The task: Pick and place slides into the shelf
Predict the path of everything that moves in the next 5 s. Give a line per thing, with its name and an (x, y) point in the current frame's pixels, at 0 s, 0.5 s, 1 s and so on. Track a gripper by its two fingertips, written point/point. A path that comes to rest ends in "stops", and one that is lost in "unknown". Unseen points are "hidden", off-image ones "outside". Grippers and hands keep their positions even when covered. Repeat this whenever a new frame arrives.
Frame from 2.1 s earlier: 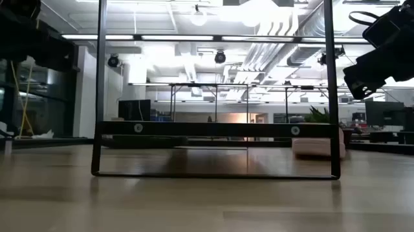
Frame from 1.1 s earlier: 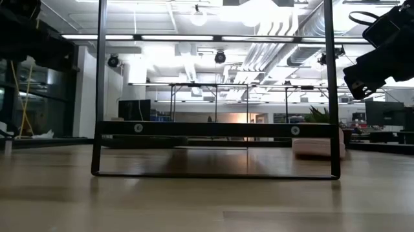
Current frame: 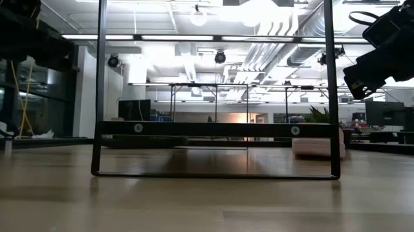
robot's left gripper: (74, 40)/(53, 30) (74, 40)/(53, 31) (74, 40)/(53, 30) (74, 40)/(53, 30) (74, 40)/(53, 30) (74, 40)/(53, 30) (74, 40)/(53, 30) (74, 39)/(53, 28) (79, 42)/(62, 31) (91, 16)/(79, 1) outside
robot's right gripper: (354, 64)/(344, 72) (354, 64)/(344, 73) (354, 64)/(344, 72) (354, 64)/(344, 72) (354, 64)/(344, 72) (354, 64)/(344, 72) (354, 64)/(343, 72) (354, 64)/(343, 71) (354, 62)/(343, 70) (346, 63)/(337, 70) (342, 21)/(332, 30)

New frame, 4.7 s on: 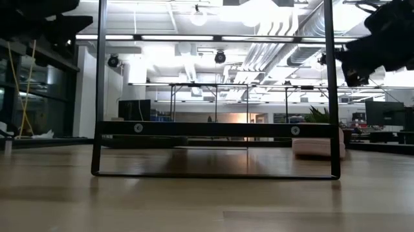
robot's left gripper: (94, 10)/outside outside outside outside outside outside stops
robot's right gripper: (343, 44)/(333, 53) (341, 11)/(331, 20) outside outside outside outside outside outside outside outside outside

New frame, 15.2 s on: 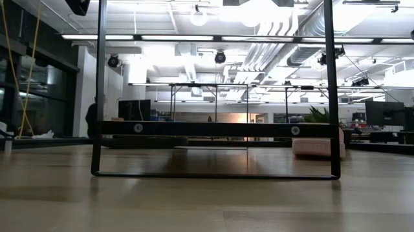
black slide sandal: hidden hidden hidden hidden hidden hidden hidden (370, 57) (338, 46) (297, 33) (257, 19)
robot's right gripper: outside outside outside outside outside outside outside (365, 62)/(365, 62) (327, 35)/(327, 35) (286, 38)/(286, 38) (243, 19)/(243, 19)

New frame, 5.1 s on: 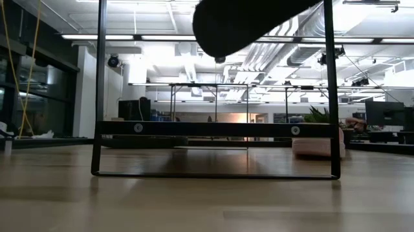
robot's right gripper: (239, 13)/(239, 13) outside outside outside outside outside outside outside outside outside outside

